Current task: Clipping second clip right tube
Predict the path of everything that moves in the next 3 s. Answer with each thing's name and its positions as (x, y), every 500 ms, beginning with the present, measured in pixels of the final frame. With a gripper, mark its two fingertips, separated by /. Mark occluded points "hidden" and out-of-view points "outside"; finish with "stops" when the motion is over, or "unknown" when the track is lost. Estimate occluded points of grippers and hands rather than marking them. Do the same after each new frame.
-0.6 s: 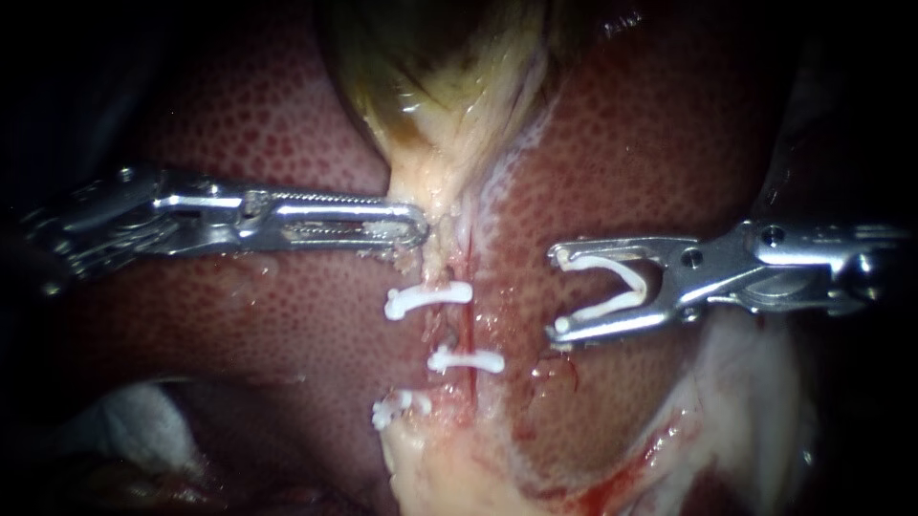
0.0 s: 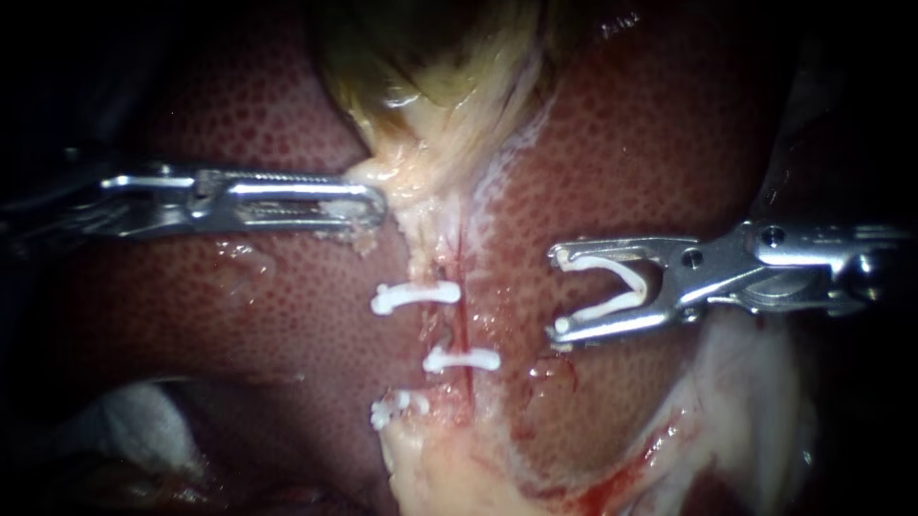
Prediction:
white surgical clip: (600, 292) (557, 305) (514, 318) (470, 339) (447, 356) (439, 357) (436, 353)
left gripper: (384, 201)/(383, 214) (361, 183)/(359, 197) (337, 165)/(336, 180) stops
right gripper: (549, 254)/(551, 340) (511, 269)/(506, 347) (472, 285)/(462, 354) (435, 310)/(424, 374) (411, 335)/(402, 392) (401, 344)/(396, 385) (395, 350)/(394, 371)

